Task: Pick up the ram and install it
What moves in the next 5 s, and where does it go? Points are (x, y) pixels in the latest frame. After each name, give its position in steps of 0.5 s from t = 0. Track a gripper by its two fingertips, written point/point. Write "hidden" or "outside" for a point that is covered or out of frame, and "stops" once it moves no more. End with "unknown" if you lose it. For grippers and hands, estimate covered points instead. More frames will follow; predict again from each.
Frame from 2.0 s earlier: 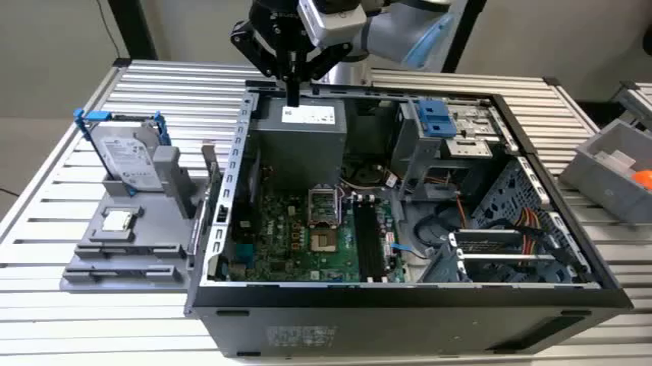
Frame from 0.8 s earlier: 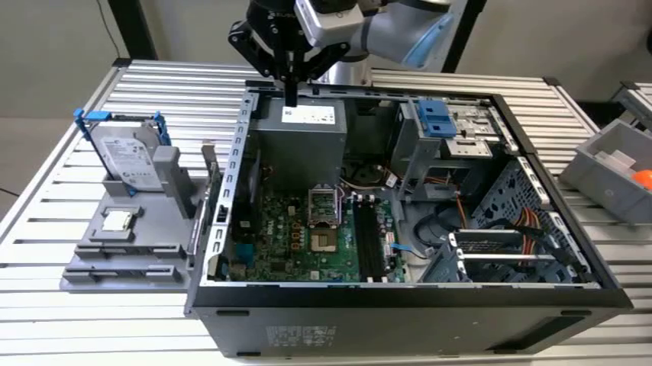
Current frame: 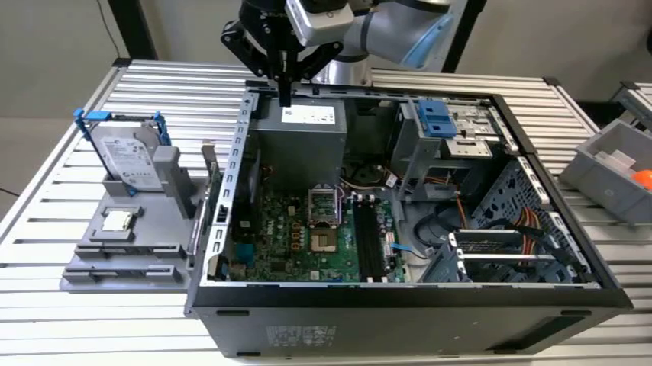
gripper: (286, 103)/(286, 103) (281, 103)/(281, 103) (277, 103)/(277, 103) (272, 103)/(272, 103) (267, 102)/(267, 102) (262, 102)/(262, 102) (257, 102)/(257, 102) (253, 102)/(253, 102) (248, 102)/(248, 102) (242, 102)/(242, 102) (236, 102)/(236, 102)

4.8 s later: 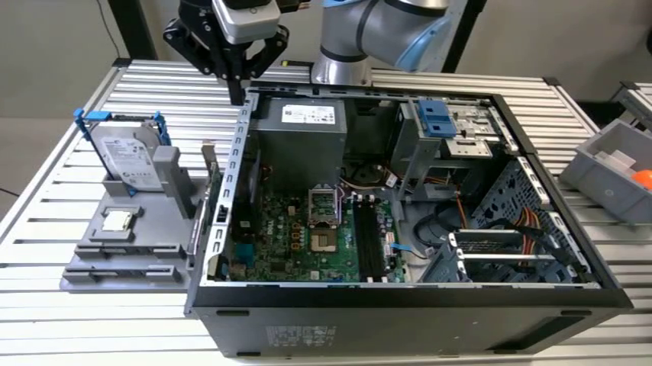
gripper: (239, 102)/(239, 102) (233, 102)/(233, 102) (227, 101)/(227, 101) (221, 101)/(221, 101) (215, 101)/(215, 101) (210, 101)/(210, 101) (204, 101)/(204, 101) (199, 101)/(199, 101) (195, 101)/(195, 101) (191, 100)/(191, 100) (187, 100)/(187, 100)

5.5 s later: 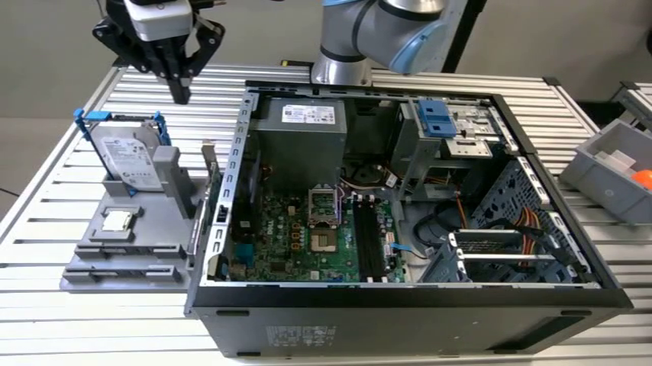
gripper: (183, 100)/(183, 100) (180, 100)/(180, 100) (176, 100)/(176, 100) (170, 100)/(170, 100) (165, 100)/(165, 100) (161, 100)/(161, 100) (157, 100)/(157, 100) (153, 99)/(153, 99) (149, 99)/(149, 99) (145, 99)/(145, 99) (141, 99)/(141, 99)

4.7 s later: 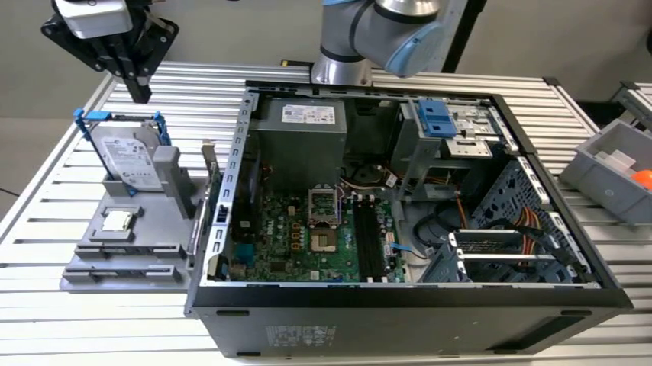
gripper: (143, 99)/(143, 99) (139, 99)/(139, 99) (135, 99)/(135, 99) (131, 99)/(131, 99) (127, 99)/(127, 99) (122, 99)/(122, 99) (118, 98)/(118, 98) (114, 98)/(114, 98) (113, 98)/(113, 98) stops

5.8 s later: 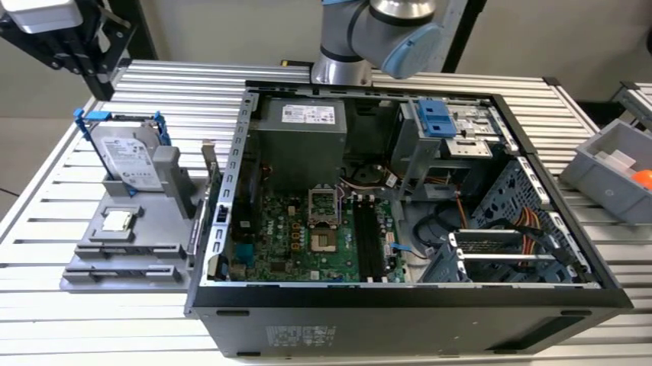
gripper: (105, 97)/(105, 97) (104, 96)/(104, 96) (104, 96)/(104, 96) (103, 97)/(103, 97) (102, 99)/(102, 99) (100, 101)/(100, 101) (99, 103)/(99, 103) (97, 105)/(97, 105) (95, 108)/(95, 108) (94, 110)/(94, 110) (92, 112)/(92, 112)

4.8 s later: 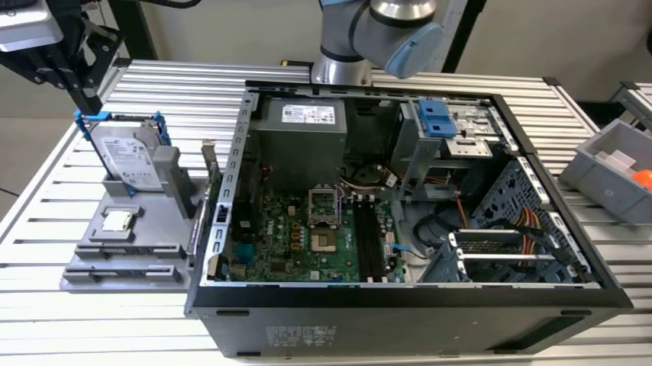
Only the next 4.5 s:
gripper: (93, 111)/(93, 111) (91, 114)/(91, 114) (89, 116)/(89, 116) (87, 119)/(87, 119) (85, 122)/(85, 122) (83, 125)/(83, 125) (81, 127)/(81, 127) (79, 130)/(79, 130) (77, 133)/(77, 133) (75, 135)/(75, 135)

